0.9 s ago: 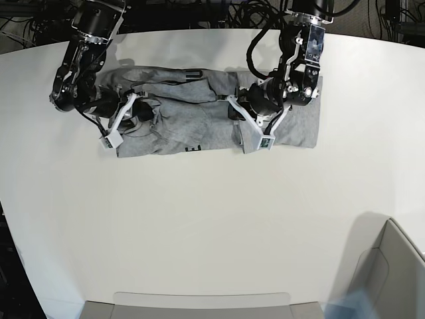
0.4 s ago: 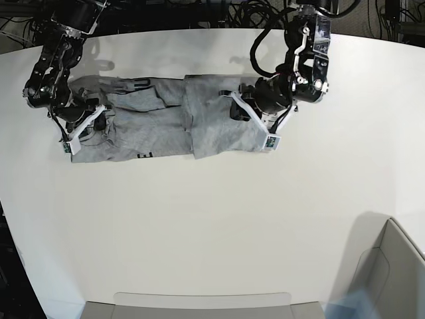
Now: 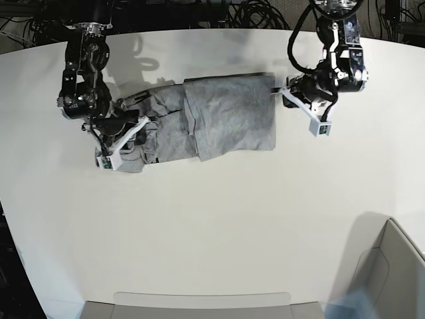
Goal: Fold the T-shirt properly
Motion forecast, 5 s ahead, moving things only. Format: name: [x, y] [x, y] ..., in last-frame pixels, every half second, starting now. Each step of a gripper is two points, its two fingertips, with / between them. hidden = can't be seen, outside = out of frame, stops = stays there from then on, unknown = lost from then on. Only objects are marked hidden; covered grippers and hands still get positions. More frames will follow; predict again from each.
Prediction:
grey T-shirt with black lettering: [193, 120] [215, 118] [221, 118] [229, 115] [233, 114] [235, 113] [234, 112] stops
robot's left gripper: [285, 101]/[280, 101] [328, 90]/[323, 90] [331, 92]/[326, 92] [331, 92]/[326, 92] [330, 92]/[325, 92] [326, 105]/[320, 105] [282, 109]/[276, 107] [278, 115]/[270, 113] [274, 119]/[273, 119] [281, 134]/[280, 134] [298, 134]/[283, 134]
robot's right gripper: [138, 140]/[135, 140] [198, 135]/[195, 135] [224, 134]/[220, 134] [254, 112]/[237, 117] [275, 115]/[258, 123] [256, 159]/[236, 166] [186, 123]/[168, 127] [185, 101]/[168, 107] [186, 99]/[169, 105] stops

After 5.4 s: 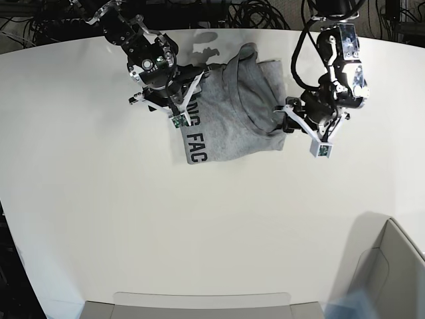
grey T-shirt with black lettering: [232, 109] [233, 112] [233, 115] [236, 122] [240, 126] stops
robot's left gripper: [298, 126]/[282, 124] [291, 117]/[276, 114] [280, 125]/[279, 125] [287, 147]/[286, 147] [298, 166]/[287, 166] [312, 170]/[298, 168] [314, 158]/[300, 154] [340, 155]/[325, 153] [364, 104]/[364, 104] [359, 42]/[359, 42] outside
robot's right gripper: [187, 96]/[170, 102] [187, 96]/[170, 102] [187, 96]/[170, 102] [189, 95]/[172, 101] [190, 93]/[173, 99] [200, 99]/[183, 105] [200, 98]/[183, 104] [194, 124]/[175, 128] [146, 104]/[146, 104] [146, 32]/[146, 32] outside

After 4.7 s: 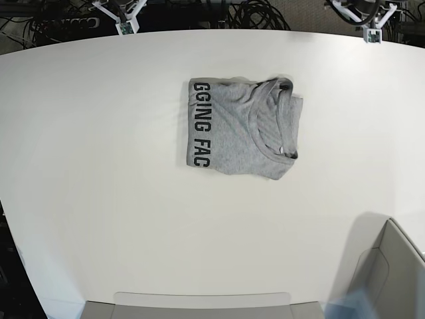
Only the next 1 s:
robot's left gripper: [355, 19]/[355, 19] outside outside
robot's right gripper: [139, 12]/[139, 12] outside outside

